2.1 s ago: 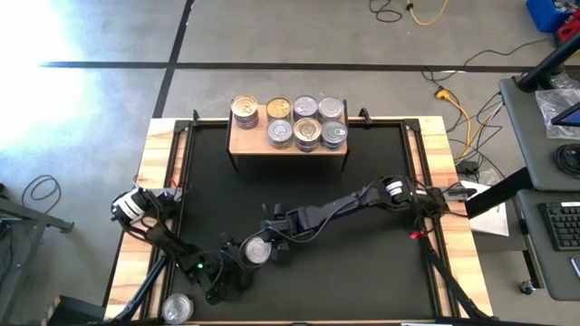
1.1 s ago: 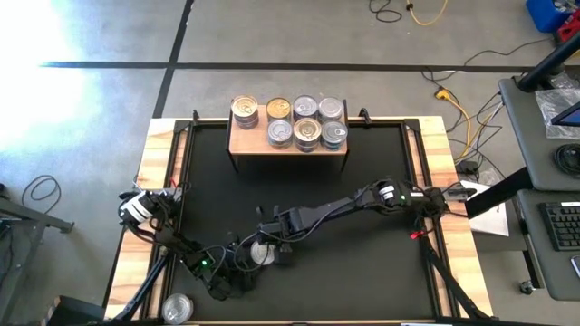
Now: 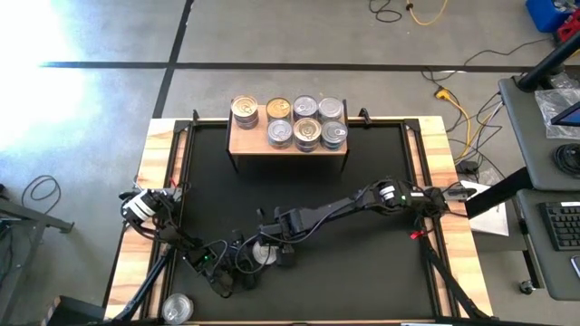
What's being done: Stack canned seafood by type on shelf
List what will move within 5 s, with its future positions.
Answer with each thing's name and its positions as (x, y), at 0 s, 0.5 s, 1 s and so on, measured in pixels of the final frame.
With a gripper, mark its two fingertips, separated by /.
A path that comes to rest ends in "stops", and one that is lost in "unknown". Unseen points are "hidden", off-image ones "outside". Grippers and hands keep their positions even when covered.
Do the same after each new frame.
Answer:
small silver-lidded can: (265, 252) (258, 235) (251, 217) (244, 200) (240, 163) (245, 143) (250, 140) stops
left gripper: (253, 244)/(264, 264) (248, 225)/(255, 247) (244, 207)/(246, 230) (239, 188)/(237, 214) (238, 152)/(236, 177) (248, 132)/(239, 156) (253, 129)/(243, 152) (252, 129)/(241, 153) (242, 134)/(233, 158) (227, 164)/(218, 185) (210, 245)/(196, 259)
right gripper: (258, 240)/(269, 262) (254, 222)/(263, 245) (250, 205)/(256, 228) (246, 187)/(250, 211) (244, 151)/(243, 176) (251, 132)/(244, 156) (253, 129)/(247, 153) (254, 128)/(248, 153) (253, 127)/(246, 152) (253, 131)/(248, 153) (262, 162)/(264, 166)

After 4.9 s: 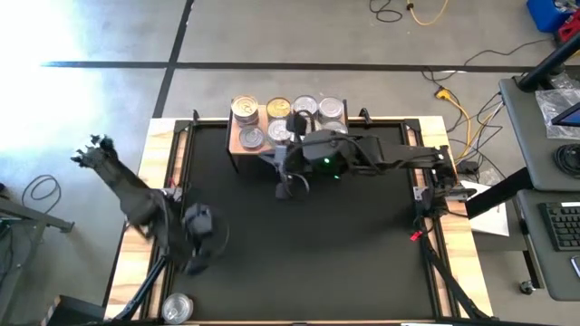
small silver-lidded can: (179, 308) (179, 308) hidden hidden hidden (262, 245) (262, 245) (259, 245) (255, 245) stops
left gripper: (212, 234)/(198, 248) (203, 290)/(184, 301) (214, 288)/(194, 300) (225, 287)/(204, 299) (234, 273)/(215, 289) (237, 252)/(225, 273) (236, 246)/(225, 267) (237, 242)/(229, 264) (241, 239)/(235, 260) (244, 236)/(240, 257) (246, 236)/(241, 257)
right gripper: (258, 155)/(260, 159) (278, 188)/(279, 192) (307, 196)/(308, 200) (336, 203)/(337, 207) (343, 212)/(344, 219) (334, 222)/(338, 235) (308, 228)/(313, 247) (284, 231)/(291, 252) (265, 233)/(273, 255) (252, 234)/(261, 256) (250, 233)/(259, 256)

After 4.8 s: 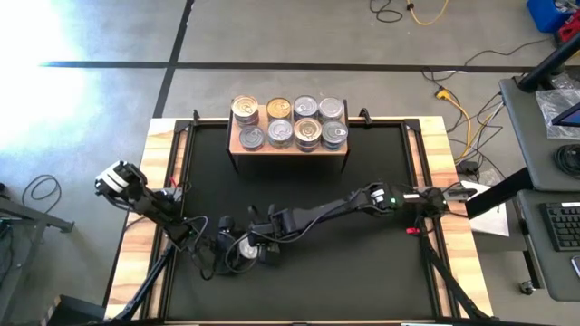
small silver-lidded can: (251, 245) (254, 244) (256, 243) (257, 240) (255, 225) (251, 206) (245, 175) (242, 148) (243, 139) (244, 137) (245, 135)
left gripper: (245, 236)/(240, 257) (247, 235)/(243, 256) (252, 233)/(247, 254) (252, 230)/(249, 252) (250, 214)/(248, 237) (247, 195)/(245, 218) (242, 164)/(239, 188) (241, 138)/(236, 161) (244, 129)/(236, 151) (246, 127)/(237, 149) (248, 125)/(238, 146)
right gripper: (249, 234)/(258, 256) (250, 233)/(259, 255) (253, 231)/(262, 254) (253, 228)/(262, 252) (254, 213)/(260, 237) (253, 194)/(257, 218) (248, 163)/(248, 187) (248, 136)/(244, 160) (250, 127)/(244, 152) (251, 126)/(244, 149) (252, 124)/(244, 147)

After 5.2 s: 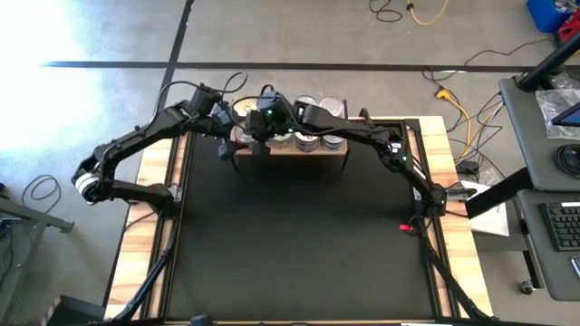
left gripper: (248, 124)/(238, 145) (249, 125)/(238, 146) (249, 125)/(238, 146) (250, 126)/(239, 147) (244, 126)/(232, 148) (235, 136)/(229, 159) (242, 151)/(239, 170) (252, 166)/(252, 181) (266, 176)/(266, 186) (279, 172)/(278, 175) (257, 187)/(256, 191)
right gripper: (252, 123)/(244, 146) (253, 124)/(244, 147) (253, 125)/(245, 148) (254, 126)/(246, 149) (254, 125)/(246, 150) (253, 123)/(243, 148) (268, 141)/(262, 159) (287, 164)/(285, 173) (312, 181)/(313, 184) (359, 173)/(360, 177) (397, 167)/(400, 172)

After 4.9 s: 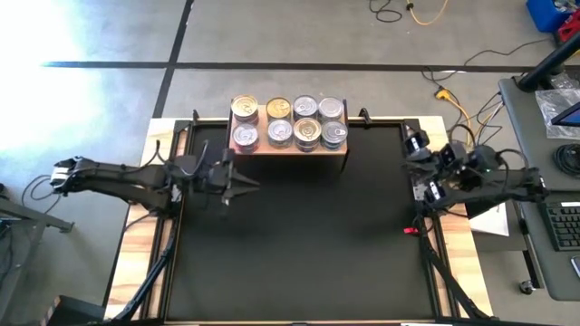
left gripper: (260, 185)/(259, 188) (246, 198)/(246, 202) (241, 200)/(241, 204) (235, 203)/(235, 206) (229, 204)/(229, 208) stops
right gripper: (401, 164)/(404, 169) (382, 178)/(382, 182) (374, 182)/(374, 186) (371, 186)/(371, 190) (372, 188)/(372, 192) (371, 184)/(371, 187) stops

